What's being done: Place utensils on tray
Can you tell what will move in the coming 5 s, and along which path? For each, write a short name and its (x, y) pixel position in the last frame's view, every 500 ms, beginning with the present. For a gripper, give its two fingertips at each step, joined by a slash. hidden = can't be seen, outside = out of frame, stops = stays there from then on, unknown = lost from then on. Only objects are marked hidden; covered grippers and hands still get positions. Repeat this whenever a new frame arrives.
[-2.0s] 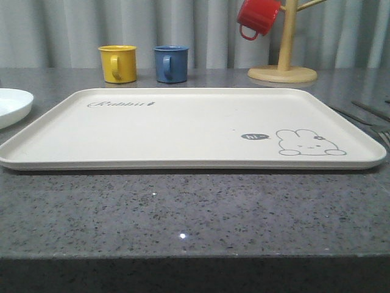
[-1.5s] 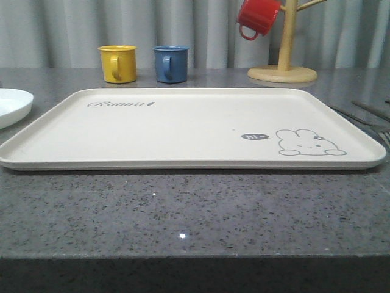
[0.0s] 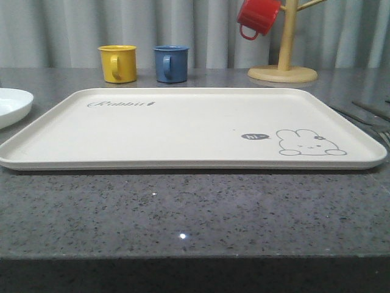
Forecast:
white plate: (10, 107) (10, 107) (10, 107) (10, 107) (10, 107) hidden (49, 40) (86, 76) (127, 115) stops
left gripper: outside outside outside outside outside outside (69, 29)/(81, 38) (110, 73)/(123, 81) (155, 121)/(170, 128) (147, 72)/(168, 79) outside

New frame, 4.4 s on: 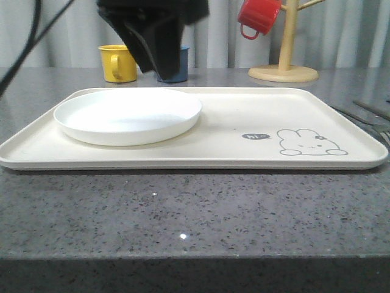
right gripper: outside outside outside outside outside outside outside outside (360, 112)/(384, 110) (357, 123)/(373, 123) (358, 126)/(367, 128)

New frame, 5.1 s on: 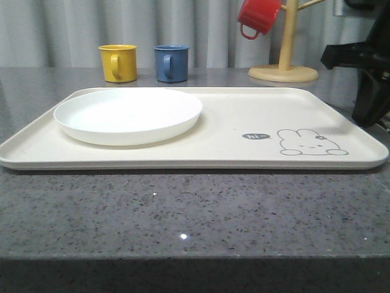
metal fork: (366, 120) (372, 73) (271, 74) (256, 97) (243, 120) (244, 122) (245, 124) stops
metal chopsticks: (378, 113) (378, 113) (378, 113) (378, 113) (378, 113) (378, 113) (378, 113) (378, 113) (378, 113) (381, 113) (378, 91)
right gripper: (358, 125)/(367, 126) (370, 83)/(378, 85) (258, 76)/(267, 78) (246, 99)/(255, 100) (235, 121)/(244, 121) outside outside outside outside outside outside

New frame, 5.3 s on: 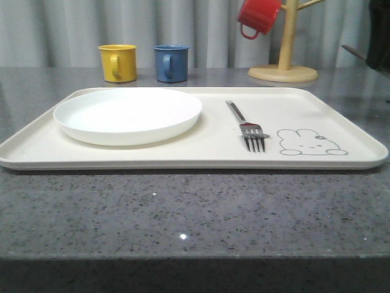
metal chopsticks: (373, 63) (312, 95) (289, 119) (285, 125) stops
metal spoon: (388, 102) (388, 102) (388, 102) (388, 102) (388, 102) hidden hidden hidden (375, 61) (337, 108) (334, 121)
right gripper: (371, 67)/(380, 70) (304, 95)/(315, 98) (281, 120)/(293, 122) (318, 109)/(339, 110) (359, 92)/(388, 92) outside outside outside outside (321, 102)/(331, 104) (319, 114)/(329, 116)

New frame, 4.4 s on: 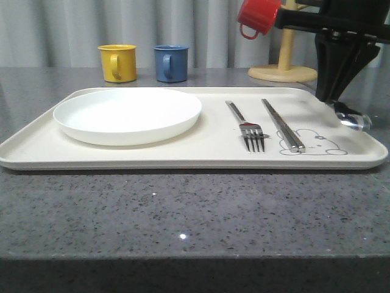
metal spoon: (338, 107) (334, 119) (331, 129) stops
right gripper: (322, 101)/(331, 102) (319, 113)/(329, 114) (323, 106)/(335, 108) (352, 35)/(365, 37) outside outside outside outside outside outside outside

